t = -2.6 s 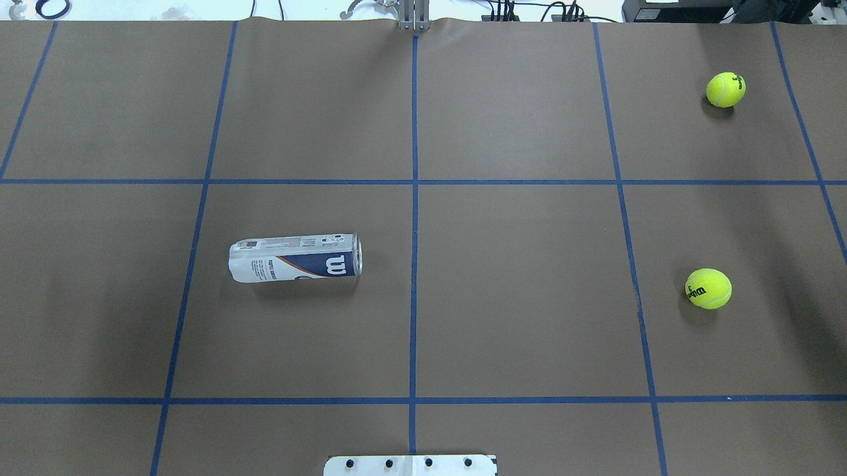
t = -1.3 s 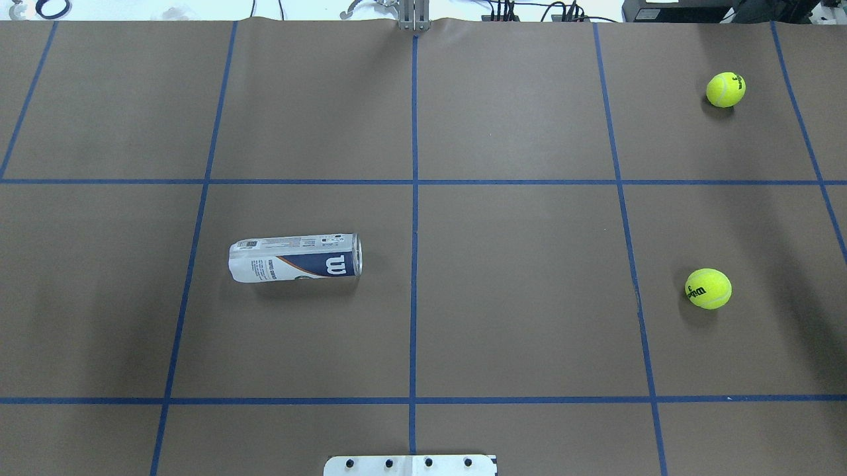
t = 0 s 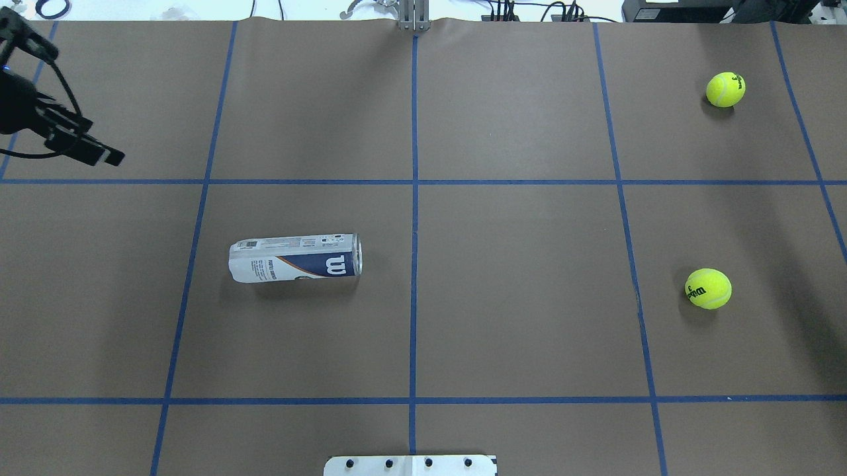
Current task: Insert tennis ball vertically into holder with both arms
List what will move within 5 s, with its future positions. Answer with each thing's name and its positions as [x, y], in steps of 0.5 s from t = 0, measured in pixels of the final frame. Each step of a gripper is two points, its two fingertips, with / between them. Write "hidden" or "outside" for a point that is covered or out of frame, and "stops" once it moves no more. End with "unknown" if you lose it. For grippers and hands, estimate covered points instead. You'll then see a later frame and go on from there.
robot's left gripper: [92, 131]/[121, 161] [243, 173]/[259, 213] [308, 198]/[312, 245] [351, 219]/[353, 266] [351, 228]/[352, 275] stops

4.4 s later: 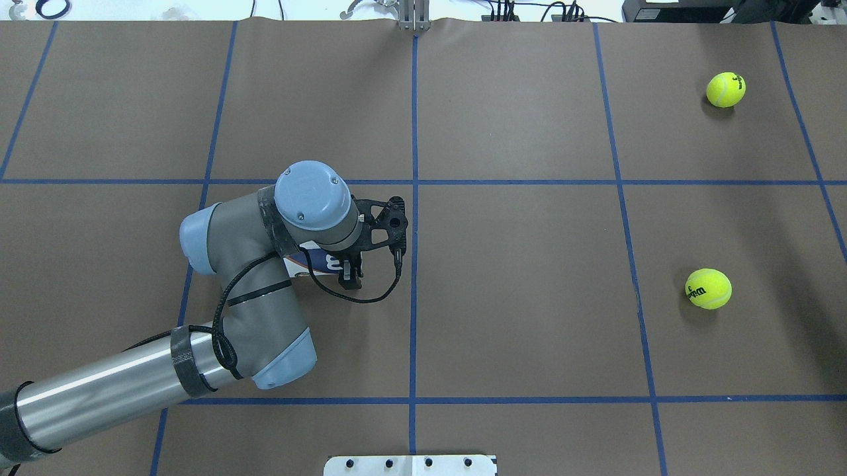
Wilson tennis ball can: [295, 258] [295, 258] [300, 255] [324, 241] [365, 213] [399, 196] [423, 190] [435, 190] [434, 193] [432, 196] [431, 199]
robot's left gripper: [355, 230]/[355, 275] [354, 231]/[355, 275] [357, 232]/[357, 272] [372, 212]/[375, 253] [404, 161]/[419, 205] [429, 115]/[459, 155] [431, 111]/[468, 144] [423, 126]/[460, 156] [422, 131]/[459, 161] [422, 132]/[458, 163] [421, 138]/[457, 169]
robot's right gripper: outside outside outside outside outside outside [812, 167]/outside [744, 207]/[792, 209] [716, 270]/[765, 267] [697, 292]/[744, 286] [689, 296]/[735, 288]

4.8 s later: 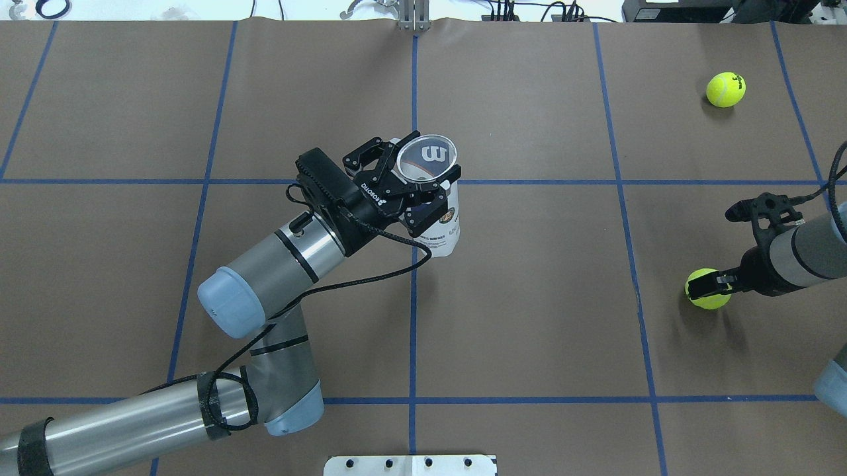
Wilson tennis ball can: [431, 198] [431, 202] [429, 205] [421, 217] [419, 217] [419, 224] [420, 233] [422, 242] [423, 247] stops
yellow tennis ball: [708, 288] [708, 288] [707, 285] [692, 260] [628, 220] [586, 204] [554, 197] [522, 190] [498, 192] [480, 199] [455, 210]
robot's left gripper: [421, 136]/[458, 166] [421, 140]/[457, 170] [419, 146]/[454, 176] [410, 163]/[443, 192] [412, 162]/[445, 195] [419, 175]/[451, 211] [419, 191]/[450, 228] [419, 197]/[449, 235] [421, 198]/[451, 236] stops
robot's right gripper: [692, 295]/[739, 287] [681, 293]/[725, 286] [681, 287]/[712, 283] [653, 249]/[689, 247] [593, 213]/[635, 214] [540, 209]/[583, 214] [510, 197]/[555, 205] [489, 189]/[534, 199] [474, 186]/[519, 197] [452, 193]/[498, 205] [428, 207]/[474, 220]

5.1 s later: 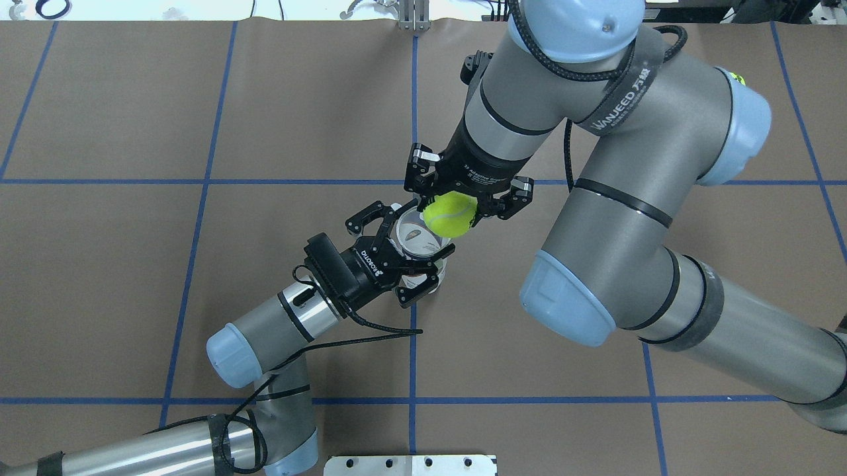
yellow tennis ball: [449, 213] [436, 220] [432, 225] [428, 237] [423, 252] [424, 256] [425, 261] stops
robot's right gripper: [422, 209]/[468, 222] [409, 217]/[455, 229] [405, 220]/[450, 232] [400, 222]/[452, 236] [399, 219]/[461, 235] [505, 158]/[562, 174] [631, 88]/[682, 100] [681, 81]/[727, 91] [698, 84]/[743, 94] [705, 87]/[750, 96] [707, 90]/[749, 98]

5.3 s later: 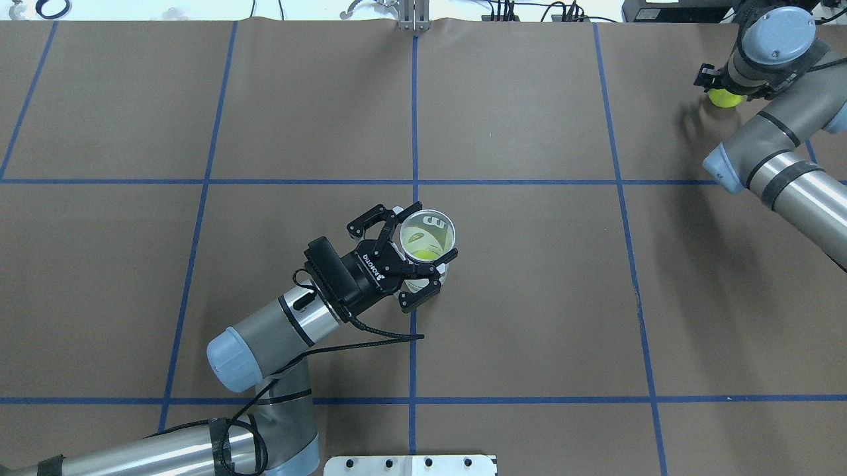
yellow tennis ball: [725, 90] [724, 88] [673, 79] [570, 123] [490, 185] [454, 213] [433, 226] [427, 238] [425, 243] [424, 247] [423, 251]
robot's left gripper: [423, 206]/[456, 248] [422, 205]/[455, 248] [422, 206]/[455, 249] [422, 206]/[455, 249] [422, 206]/[455, 249] [423, 208]/[456, 250] [423, 208]/[456, 251] [423, 208]/[456, 251] [422, 207]/[456, 250] [384, 193]/[420, 241] [301, 123]/[340, 159]
robot's right gripper: [707, 89]/[748, 97] [707, 85]/[741, 92] [669, 66]/[701, 76] [547, 113]/[579, 135] [463, 177]/[500, 205] [426, 206]/[466, 234] [413, 213]/[452, 240] [406, 215]/[451, 246] [403, 211]/[458, 248] [433, 190]/[487, 226] [530, 159]/[584, 185]

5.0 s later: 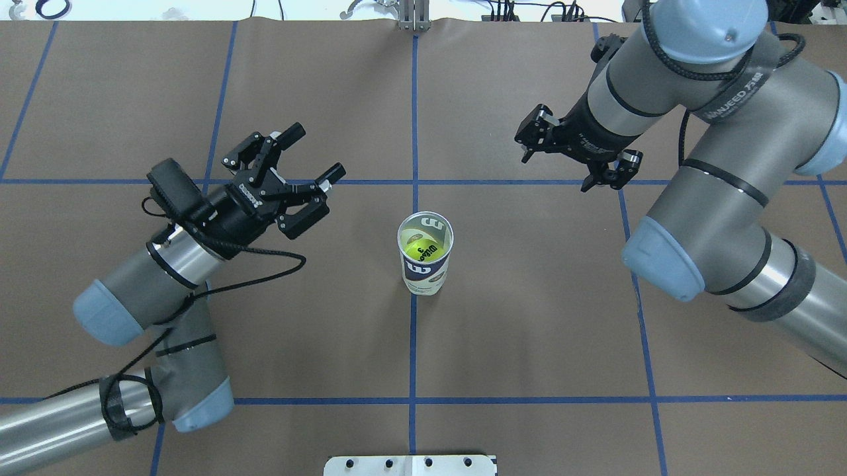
robot's left gripper: [304, 127]/[343, 164] [254, 75]/[291, 93] [155, 51]/[187, 59] outside/[33, 46] outside outside outside outside outside outside outside
robot's right gripper: [525, 161]/[579, 187] [623, 126]/[679, 140] [690, 103]/[746, 110] [772, 119]/[828, 120] [841, 149]/outside outside outside outside outside outside outside

